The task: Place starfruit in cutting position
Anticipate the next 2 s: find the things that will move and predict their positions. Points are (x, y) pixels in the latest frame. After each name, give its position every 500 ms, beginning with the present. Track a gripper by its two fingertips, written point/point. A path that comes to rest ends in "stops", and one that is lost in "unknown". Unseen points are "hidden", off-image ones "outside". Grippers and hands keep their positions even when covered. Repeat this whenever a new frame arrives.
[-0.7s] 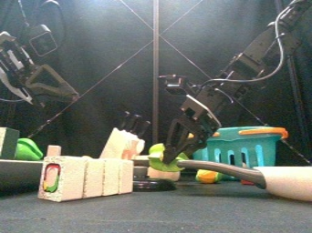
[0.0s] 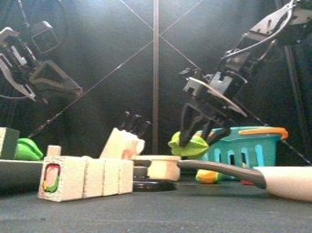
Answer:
yellow-green starfruit: (189, 145) (203, 148) (203, 154) (202, 160) (202, 164)
right gripper: (182, 147)/(206, 145) (194, 150)/(221, 150) (191, 156)/(221, 156) (189, 161)/(222, 163) (188, 164)/(222, 167)

